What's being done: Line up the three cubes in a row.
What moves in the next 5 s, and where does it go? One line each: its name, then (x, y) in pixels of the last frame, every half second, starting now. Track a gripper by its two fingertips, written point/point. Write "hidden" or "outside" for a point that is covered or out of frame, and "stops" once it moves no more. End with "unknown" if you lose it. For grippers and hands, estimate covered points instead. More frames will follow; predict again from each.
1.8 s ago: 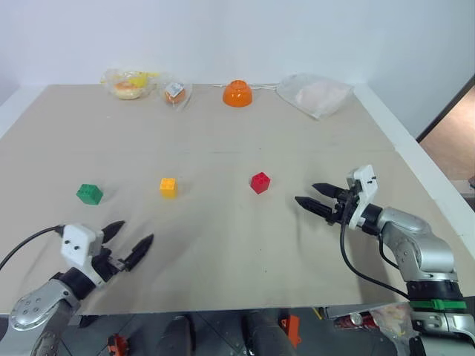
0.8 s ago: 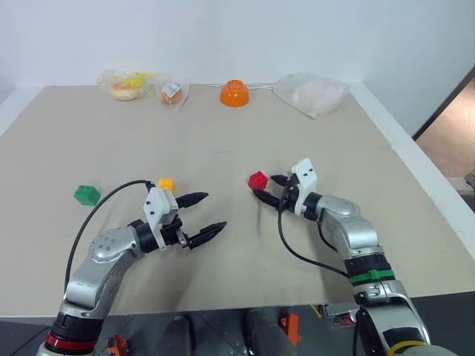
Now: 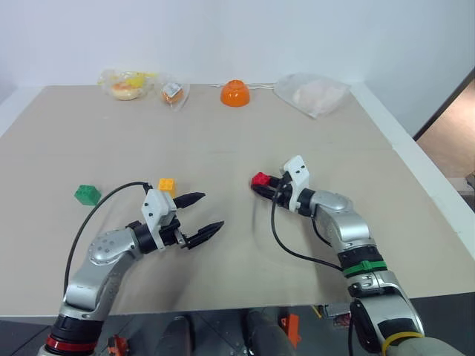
red cube: (260, 182) (256, 203) (258, 220) (258, 228) stops
green cube: (88, 195) (88, 195) (88, 195) (87, 196) (87, 196) (87, 196) (87, 196) (90, 195) (110, 197) (156, 198) (202, 199)
left gripper: (206, 194)/(224, 221) (198, 196)/(211, 227) (188, 204)/(198, 237) (186, 204)/(196, 237) (163, 206)/(179, 232) (128, 204)/(150, 220) (92, 200)/(119, 206) (83, 195)/(109, 196) (105, 192)/(128, 193) (159, 193)/(173, 200) (213, 194)/(217, 208)
right gripper: (261, 177)/(251, 186) (256, 196)/(248, 212) (255, 210)/(251, 230) (254, 219)/(251, 239) (270, 208)/(273, 238) (264, 194)/(266, 226) (252, 179)/(249, 212) (250, 173)/(245, 205) (255, 171)/(249, 203) (270, 181)/(262, 213) (286, 192)/(276, 223)

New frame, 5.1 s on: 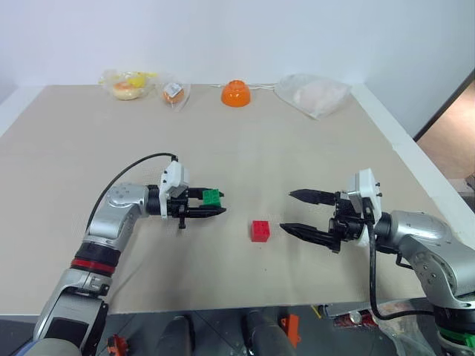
green cube: (212, 200) (216, 219) (216, 225) (217, 225) (217, 225) (217, 225) (220, 225) stops
yellow cube: hidden (170, 187) (170, 187) (170, 187) (170, 187) (170, 187) (175, 185) (175, 184) (173, 182) (161, 178) (162, 198)
left gripper: (224, 194)/(226, 209) (228, 214)/(230, 229) (227, 218)/(229, 234) (228, 207)/(232, 238) (194, 193)/(204, 222) (119, 165)/(144, 170) (150, 183)/(176, 190) (162, 186)/(185, 192) (165, 182)/(181, 186) (156, 177)/(168, 185) (159, 195)/(167, 208)
right gripper: (289, 194)/(279, 225) (292, 208)/(283, 239) (288, 207)/(280, 238) (287, 206)/(279, 238) (286, 205)/(278, 237) (284, 171)/(272, 200) (277, 173)/(266, 204) (275, 173)/(263, 205) (276, 176)/(266, 208) (282, 183)/(276, 215) (286, 191)/(283, 226)

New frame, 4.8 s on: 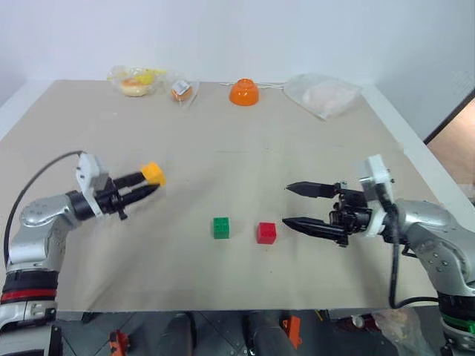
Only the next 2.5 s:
yellow cube: (154, 175) (174, 222) (179, 228) (179, 226) (177, 225) (173, 226)
left gripper: (151, 174)/(160, 185) (171, 217)/(176, 232) (177, 222)/(181, 238) (176, 220)/(181, 236) (177, 215)/(180, 240) (140, 209)/(149, 233)
right gripper: (286, 188)/(282, 220) (283, 198)/(281, 236) (282, 200)/(280, 240) (281, 200)/(278, 241) (280, 201)/(278, 241) (288, 198)/(284, 236)

